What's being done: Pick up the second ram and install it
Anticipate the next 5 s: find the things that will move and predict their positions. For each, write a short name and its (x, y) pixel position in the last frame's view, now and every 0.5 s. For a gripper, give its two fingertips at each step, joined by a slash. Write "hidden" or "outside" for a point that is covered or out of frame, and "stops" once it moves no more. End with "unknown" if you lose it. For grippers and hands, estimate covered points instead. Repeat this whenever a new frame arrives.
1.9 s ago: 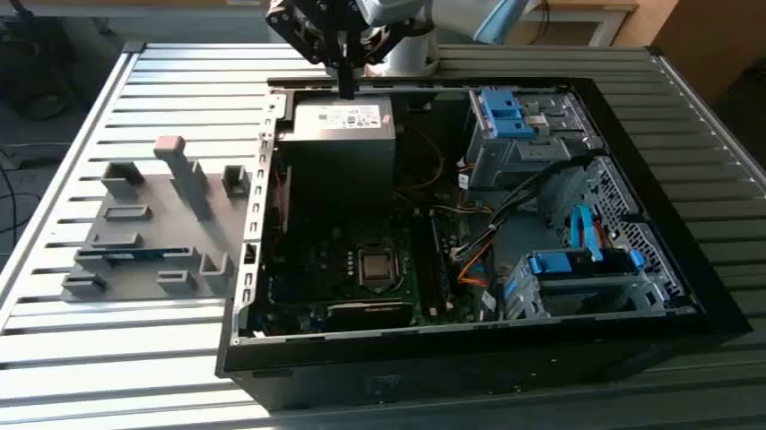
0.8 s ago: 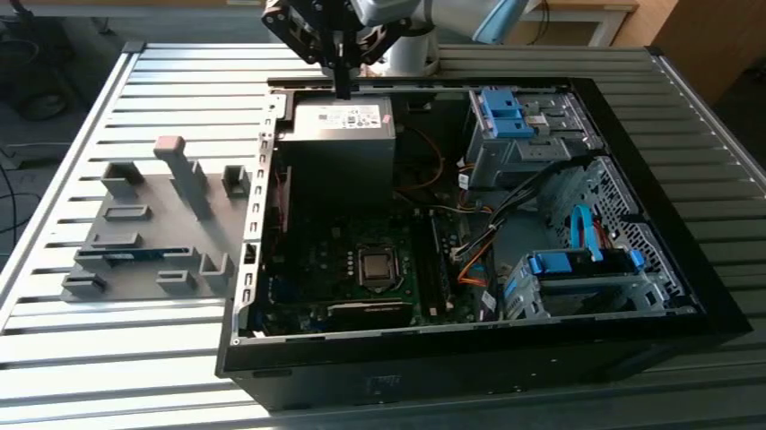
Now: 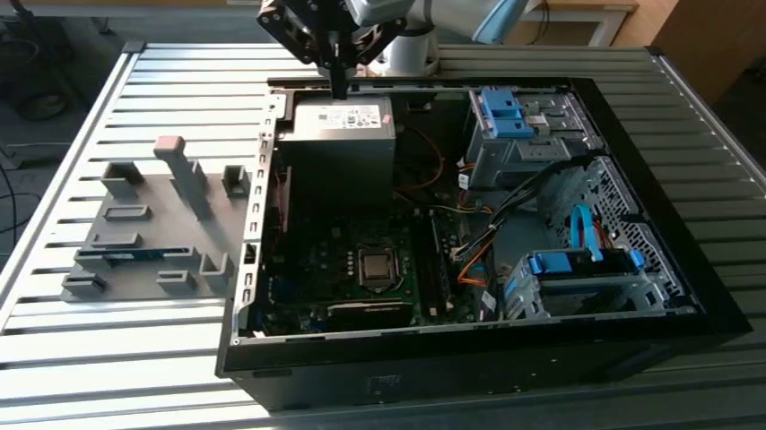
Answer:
gripper: (341, 97)/(341, 97) (339, 97)/(338, 97) (337, 97)/(336, 97) (335, 97)/(334, 97) (333, 97)/(332, 97) (314, 98)/(314, 98) (313, 98)/(312, 98) (312, 98)/(311, 98) (303, 98)/(303, 98) stops

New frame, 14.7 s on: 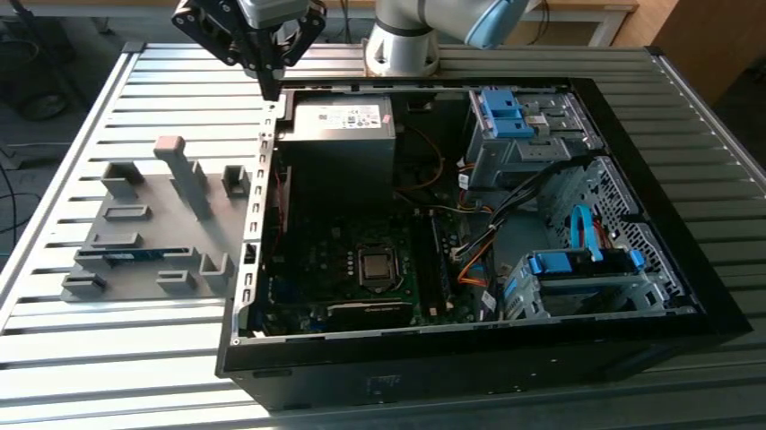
gripper: (275, 99)/(274, 99) (273, 99)/(272, 99) (271, 99)/(270, 99) (269, 99)/(268, 99) (267, 99)/(266, 99) (265, 99)/(265, 99) (263, 99)/(263, 99) (262, 99)/(262, 99) stops

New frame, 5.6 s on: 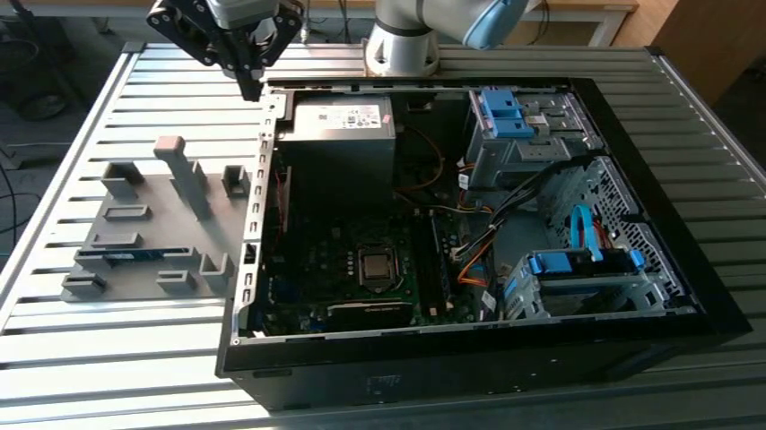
gripper: (255, 99)/(255, 99) (253, 99)/(252, 99) (250, 99)/(249, 99) (246, 99)/(245, 99) (242, 99)/(242, 99) (239, 99)/(239, 99) (236, 99)/(236, 99) (233, 99)/(232, 99) (229, 99)/(228, 99) stops

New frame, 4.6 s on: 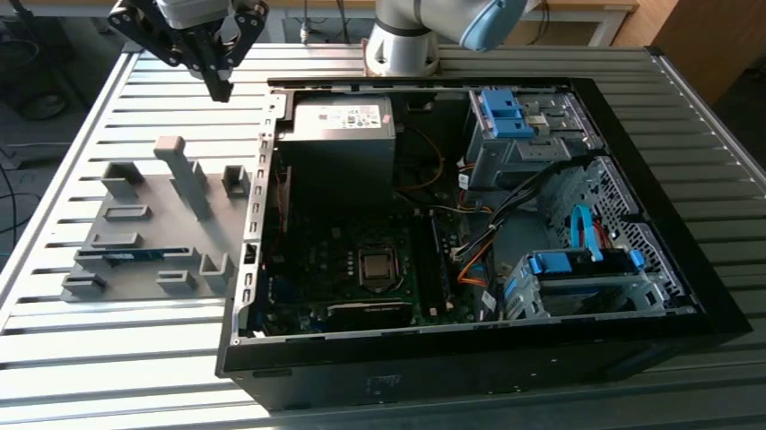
gripper: (225, 99)/(225, 99) (223, 99)/(222, 99) (220, 99)/(219, 99) (216, 99)/(215, 99) (213, 99)/(212, 99) (209, 99)/(208, 99) (205, 99)/(204, 99) (201, 99)/(201, 99) (198, 99)/(198, 99) (195, 99)/(194, 99) (191, 99)/(190, 99)

